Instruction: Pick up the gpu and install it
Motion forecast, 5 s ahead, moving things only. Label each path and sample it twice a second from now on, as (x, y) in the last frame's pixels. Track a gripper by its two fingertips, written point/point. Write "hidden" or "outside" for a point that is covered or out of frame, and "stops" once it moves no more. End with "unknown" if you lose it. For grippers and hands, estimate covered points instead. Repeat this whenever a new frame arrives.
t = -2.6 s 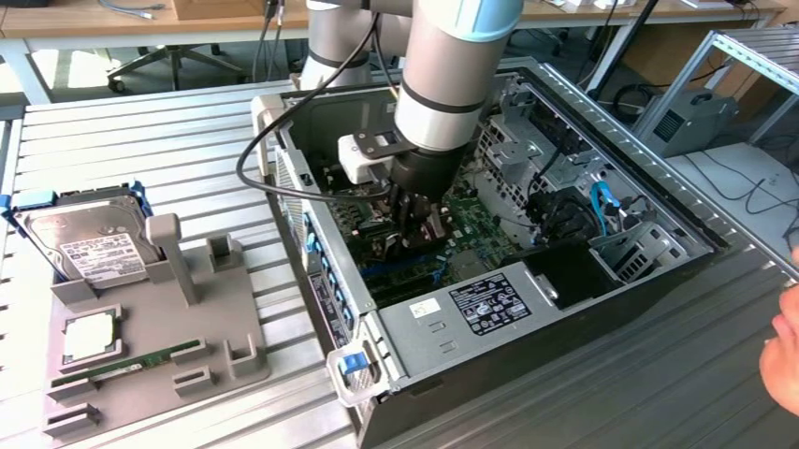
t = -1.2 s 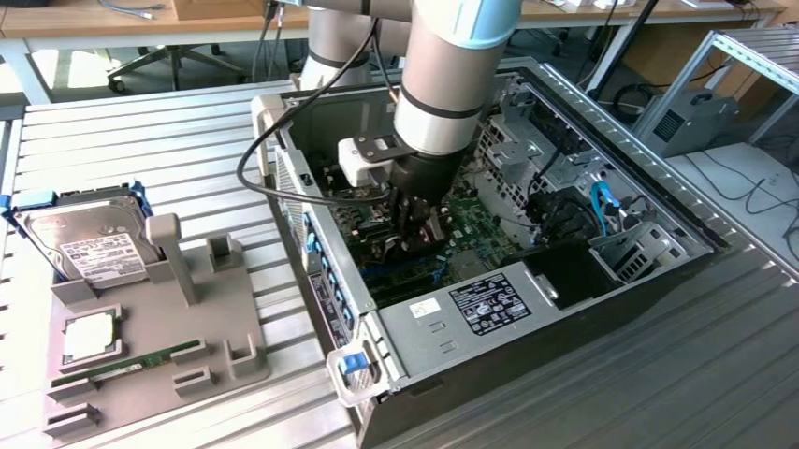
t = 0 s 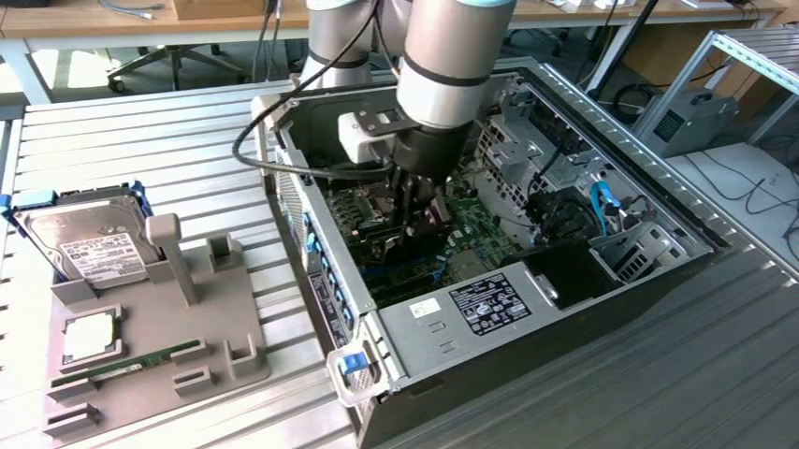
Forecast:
gripper: (399, 226)/(408, 241) (401, 216)/(409, 231) (408, 219)/(411, 224) (414, 220)/(415, 220) (414, 220)/(415, 220) (401, 225)/(401, 225) (387, 233)/(387, 233) (384, 239)/(384, 239) (384, 238)/(385, 238) (390, 230)/(390, 230) (407, 225)/(407, 225)

